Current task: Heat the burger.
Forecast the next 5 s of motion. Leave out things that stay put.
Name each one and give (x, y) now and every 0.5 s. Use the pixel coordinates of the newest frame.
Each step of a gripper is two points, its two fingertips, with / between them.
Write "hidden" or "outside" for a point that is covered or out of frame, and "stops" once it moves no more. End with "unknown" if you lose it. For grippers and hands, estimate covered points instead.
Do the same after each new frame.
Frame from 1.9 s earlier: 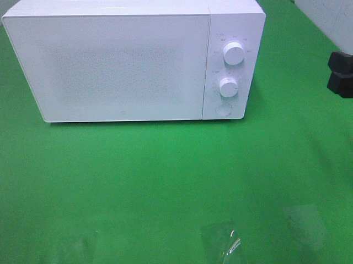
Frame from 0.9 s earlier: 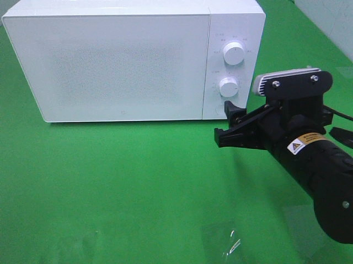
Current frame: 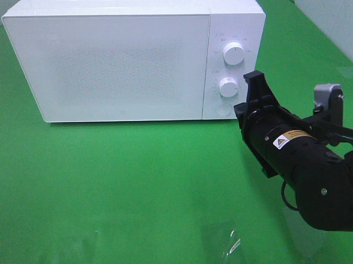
white microwave door: (113, 68) (113, 68) (113, 68) (113, 68) (113, 68) (113, 68) (110, 73) (94, 99) (71, 114) (66, 116) (65, 117)
right gripper: (236, 107)/(237, 111) (231, 127)/(231, 131) (226, 115)/(226, 119) (224, 107)/(224, 111) (222, 107)/(222, 110) (222, 106)/(222, 110) (221, 106)/(221, 110) (220, 106)/(221, 110) (221, 109)/(222, 113) (223, 122)/(224, 126) (218, 118)/(220, 120)

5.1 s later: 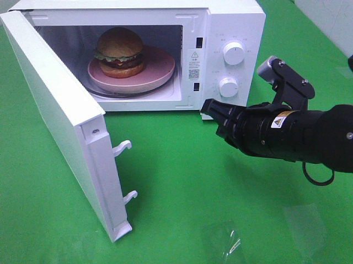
right gripper: (217, 117)/(220, 118) (247, 142)/(248, 145) (304, 154)/(306, 156) (327, 160)/(330, 162) outside outside outside outside outside outside outside

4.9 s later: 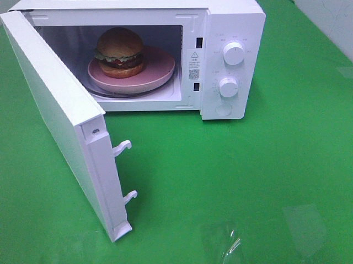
burger: (120, 53) (120, 53) (120, 53) (120, 53) (120, 53) (120, 53) (120, 53) (120, 53) (120, 53) (121, 53) (128, 52)
right gripper: outside outside (330, 114)/(333, 118) (277, 106)/(281, 88) (225, 103)/(228, 69) (189, 104)/(190, 69) (169, 103)/(170, 70) (150, 102)/(150, 70) (143, 100)/(143, 73) (139, 98)/(140, 76) (138, 95)/(139, 79)

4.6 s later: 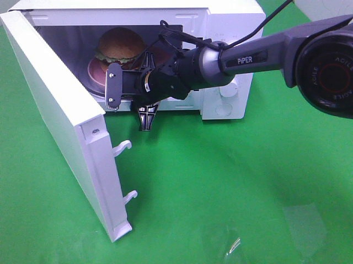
pink plate: (132, 69) (134, 70) (136, 70) (134, 80) (132, 87) (146, 102) (186, 120) (223, 135) (303, 132) (352, 135) (352, 129)
burger: (121, 53) (129, 52) (137, 52) (134, 61) (127, 66) (139, 79) (180, 90) (212, 99) (294, 97) (352, 109) hidden
right gripper: (138, 98)/(139, 77) (138, 94)/(139, 79) (138, 90)/(139, 81) (144, 99)/(145, 92) (153, 106)/(154, 99) (176, 122)/(178, 114) (221, 140)/(222, 131) (259, 165)/(259, 156) (333, 175)/(334, 163) outside outside

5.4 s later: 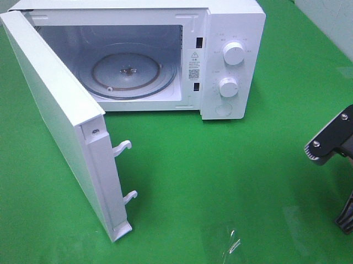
right gripper: (352, 212)/(352, 190) (345, 206)/(346, 185) (331, 193)/(334, 171) (314, 184)/(320, 160) (338, 193)/(347, 176) outside outside outside outside outside outside

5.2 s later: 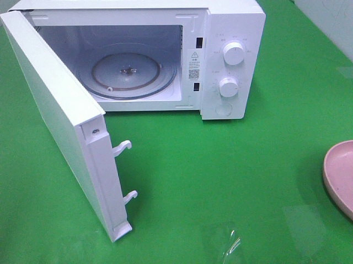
white microwave door: (65, 117) (65, 117) (65, 117) (65, 117) (98, 93) (113, 74) (113, 71) stops
left gripper: outside outside outside (9, 81)/(12, 88) (67, 77)/(68, 84) (106, 66)/(107, 72) (142, 66)/(144, 72) (165, 61)/(167, 67) (187, 64)/(188, 69) (201, 94)/(204, 98) (210, 112)/(213, 116)

